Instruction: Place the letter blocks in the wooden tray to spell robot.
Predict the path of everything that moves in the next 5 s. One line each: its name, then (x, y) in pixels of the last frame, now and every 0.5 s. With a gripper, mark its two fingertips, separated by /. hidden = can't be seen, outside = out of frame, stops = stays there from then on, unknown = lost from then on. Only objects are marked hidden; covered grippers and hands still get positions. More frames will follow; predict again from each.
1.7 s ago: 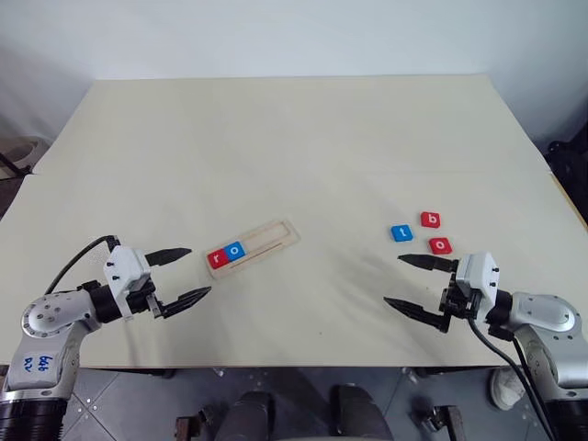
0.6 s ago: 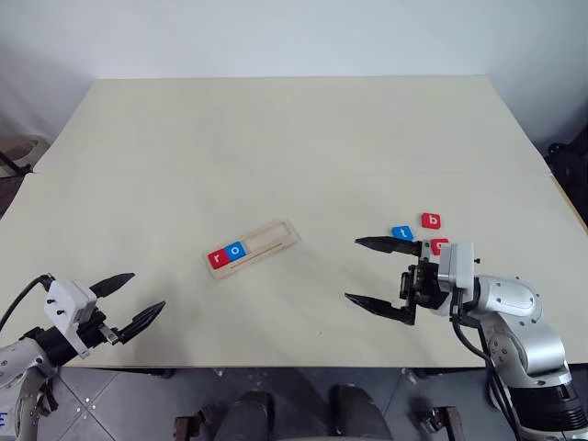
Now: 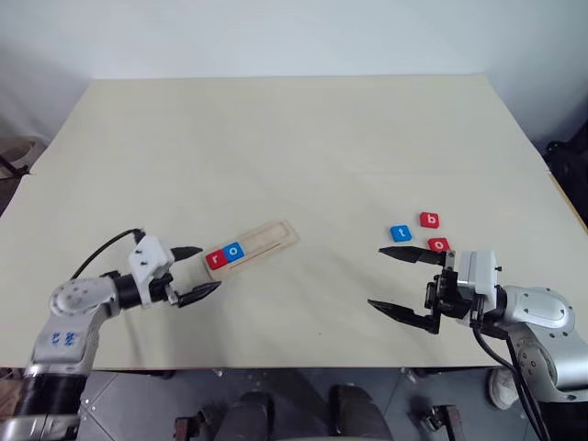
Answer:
wooden tray: (250, 249) (258, 250) (265, 250) (290, 265) (316, 271) (328, 273) stops
red letter r block: (217, 259) (224, 260) (231, 261) (252, 269) (277, 270) (290, 269) stops
blue letter o block: (233, 252) (241, 252) (248, 253) (270, 265) (296, 269) (309, 269) stops
left gripper: (203, 249)/(221, 282) (215, 249)/(230, 281) (226, 249)/(238, 281) (251, 256)/(257, 291) (278, 256)/(279, 291) (291, 255)/(290, 290) (280, 244)/(281, 280) (249, 231)/(257, 270) (229, 236)/(242, 274) (242, 238)/(253, 277) (247, 234)/(258, 275)
right gripper: (379, 250)/(367, 300) (380, 250)/(367, 299) (382, 249)/(367, 298) (398, 259)/(381, 306) (423, 273)/(402, 321) (429, 279)/(408, 327) (442, 274)/(416, 318) (479, 261)/(443, 291) (504, 244)/(463, 260) (485, 233)/(447, 247) (481, 231)/(444, 245)

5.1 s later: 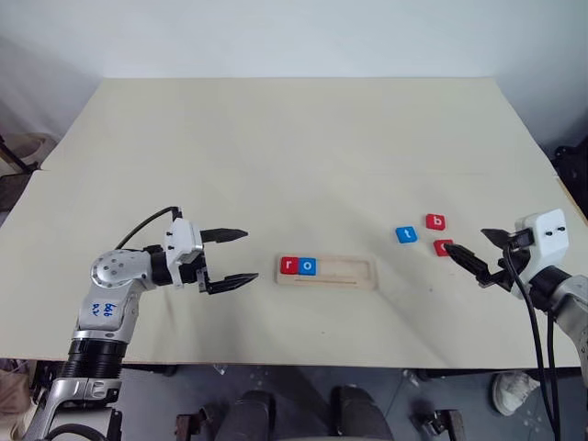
red letter b block: (435, 221) (435, 221) (433, 220) (430, 219) (427, 215) (433, 223) (416, 271) (418, 273) (420, 274) stops
red letter o block: (445, 248) (445, 248) (443, 247) (439, 245) (435, 243) (436, 244) (433, 243) (435, 243) (437, 244) (442, 246) (442, 247)
left gripper: (248, 233)/(259, 274) (249, 235)/(260, 276) (249, 236)/(261, 277) (249, 238)/(261, 279) (248, 239)/(261, 280) (249, 240)/(261, 281) (257, 241)/(267, 282) (254, 241)/(264, 283) (250, 243)/(258, 288) (254, 245)/(260, 293) (257, 246)/(263, 295)
right gripper: (481, 231)/(444, 244) (469, 226)/(434, 242) (456, 224)/(424, 229) (444, 221)/(417, 220) (438, 216)/(416, 215) (445, 225)/(422, 222) (429, 274)/(406, 270) (437, 262)/(398, 263) (457, 273)/(441, 306) (437, 262)/(432, 301) (422, 260)/(421, 287)

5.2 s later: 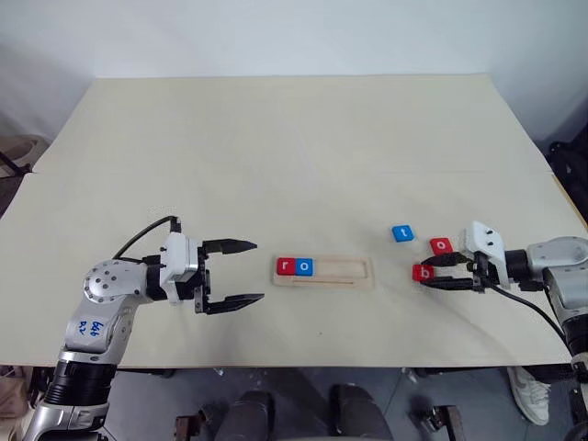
red letter b block: (423, 273) (380, 254) (329, 264) (323, 264) (323, 266) stops
left gripper: (257, 246)/(265, 295) (254, 243)/(263, 290) (245, 249)/(257, 295) (243, 247)/(255, 293) (243, 246)/(255, 292) (243, 245)/(255, 291) (243, 244)/(256, 290) (244, 244)/(256, 290) (248, 242)/(259, 287) (257, 237)/(266, 280) (258, 236)/(268, 280)
right gripper: (421, 263)/(420, 282) (379, 243)/(378, 264) (327, 254)/(326, 273) (321, 256)/(321, 273) (324, 261)/(323, 273) (327, 266)/(325, 273) (326, 275)/(325, 281) (343, 273)/(341, 279) (430, 263)/(419, 278) (496, 271)/(460, 293) (489, 246)/(452, 267)

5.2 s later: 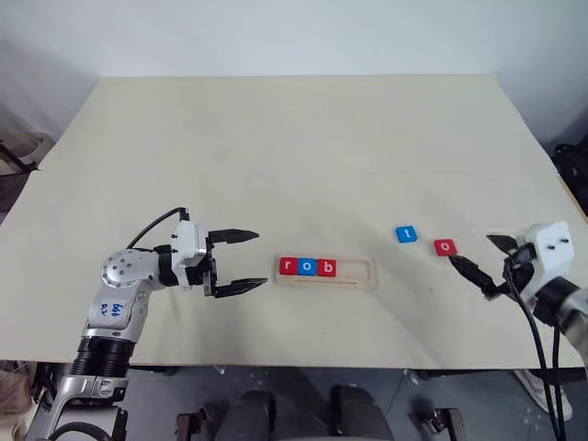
red letter o block: (446, 247) (446, 248) (446, 247) (445, 247) (440, 246) (437, 248) (419, 272) (416, 279) stops
right gripper: (486, 236)/(448, 256) (476, 237)/(441, 254) (470, 242)/(435, 257) (470, 241)/(435, 252) (460, 242)/(429, 244) (449, 249)/(427, 247) (431, 273)/(409, 271) (437, 262)/(410, 271) (459, 259)/(433, 284) (459, 268)/(447, 305) (423, 261)/(423, 299)

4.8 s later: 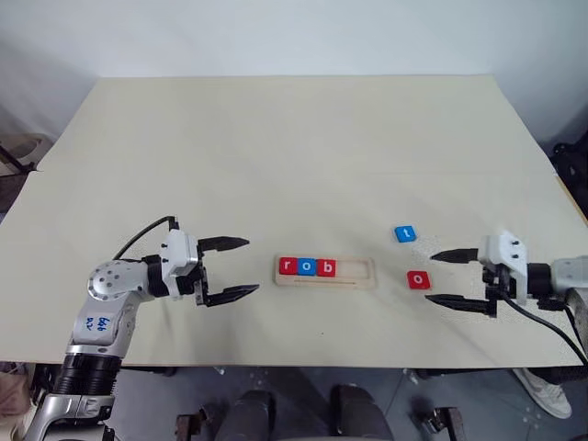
red letter o block: (418, 279) (417, 278) (404, 274) (347, 264) (349, 266) (345, 266) (347, 268) (345, 268) stops
left gripper: (250, 242)/(260, 286) (255, 243)/(263, 288) (260, 245)/(268, 292) (267, 247)/(274, 295) (266, 250)/(273, 298) (265, 249)/(273, 297) (265, 248)/(272, 296) (263, 248)/(271, 295) (263, 247)/(271, 294) (263, 246)/(272, 293) (264, 243)/(272, 289)
right gripper: (429, 257)/(424, 296) (419, 264)/(420, 296) (405, 264)/(405, 284) (348, 255)/(348, 274) (351, 256)/(349, 277) (345, 255)/(345, 275) (355, 243)/(356, 273) (360, 263)/(360, 266) (352, 264)/(352, 267) (365, 264)/(365, 268) (418, 263)/(412, 271)

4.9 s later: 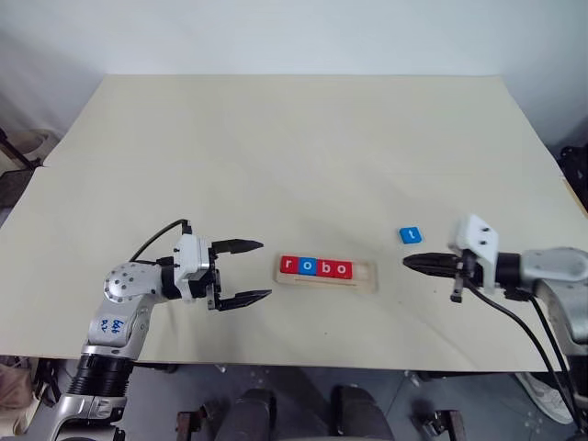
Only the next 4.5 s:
blue letter t block: (411, 235) (402, 232) (401, 232) (403, 232) (414, 251) (418, 270) (421, 278) stops
left gripper: (264, 244)/(272, 290) (267, 240)/(274, 286) (270, 242)/(277, 287) (272, 239)/(281, 285) (273, 239)/(282, 285) (276, 239)/(283, 285) (274, 240)/(281, 286) (265, 241)/(273, 287) stops
right gripper: (403, 259)/(403, 263) (478, 279)/(446, 305) (436, 230)/(404, 245) (418, 227)/(390, 236) (427, 249)/(402, 251) (431, 270)/(406, 268) (452, 274)/(421, 283) (492, 274)/(469, 304) (456, 261)/(448, 300) (426, 258)/(428, 297)

